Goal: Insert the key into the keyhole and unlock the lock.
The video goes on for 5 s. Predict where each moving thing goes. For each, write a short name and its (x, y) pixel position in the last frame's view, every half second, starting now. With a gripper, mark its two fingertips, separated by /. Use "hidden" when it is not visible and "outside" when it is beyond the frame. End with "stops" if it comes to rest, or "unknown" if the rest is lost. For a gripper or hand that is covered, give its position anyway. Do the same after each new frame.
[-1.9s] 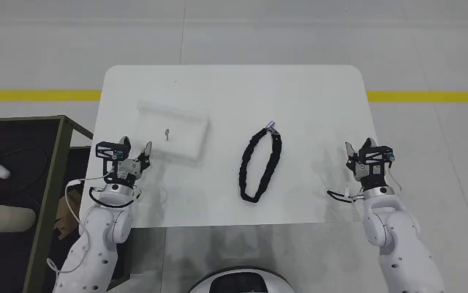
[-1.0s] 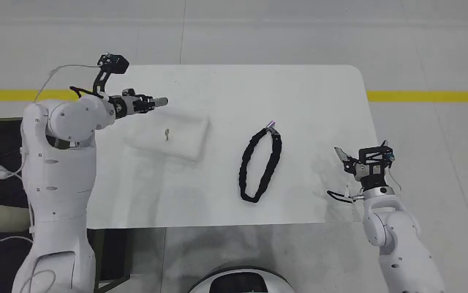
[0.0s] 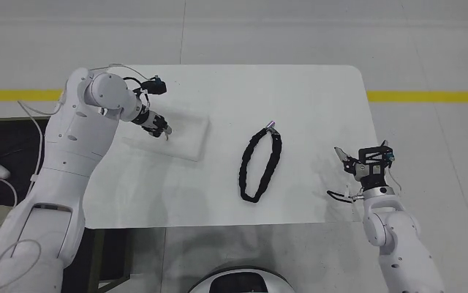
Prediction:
small silver key: (167, 134) (169, 134) (166, 122) (164, 92) (165, 105) stops
robot's left gripper: (162, 130)/(173, 132) (167, 132)/(167, 133) (163, 121)/(164, 121) (157, 92)/(157, 92) (158, 107)/(158, 106) stops
robot's right gripper: (334, 149)/(382, 142) (334, 149)/(382, 142) (334, 149)/(382, 142) (334, 149)/(382, 142) (334, 149)/(382, 142) (326, 146)/(373, 139) (253, 146)/(292, 143) (248, 154)/(284, 159) (227, 134)/(264, 145) (242, 130)/(268, 139) (238, 137)/(239, 137)

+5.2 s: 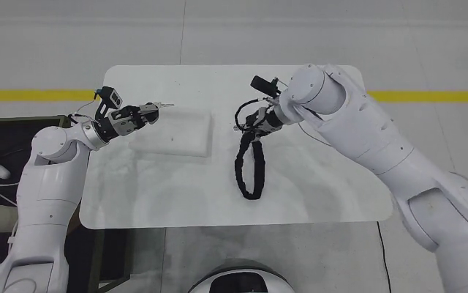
small silver key: (165, 105) (165, 105) (165, 105) (165, 105) (165, 105) (171, 111) (181, 121) (189, 130) (193, 134) stops
black sleeved chain lock: (249, 160) (253, 143) (256, 126) (254, 125) (250, 132) (244, 140) (239, 148) (233, 155) (229, 159) (224, 162) (226, 162)
robot's left gripper: (158, 107)/(158, 106) (158, 107)/(158, 106) (158, 107)/(158, 106) (158, 107)/(158, 106) (158, 107)/(158, 106) (157, 106)/(157, 106) (179, 124)/(178, 124) (182, 131)/(182, 131) (187, 137)/(186, 137) stops
robot's right gripper: (244, 134)/(245, 134) (258, 126)/(258, 126) (257, 103)/(258, 103) (256, 104)/(257, 104) (254, 116)/(254, 116) (250, 117)/(250, 117) (229, 149)/(230, 149) (229, 141)/(229, 141) (224, 146)/(224, 146) stops

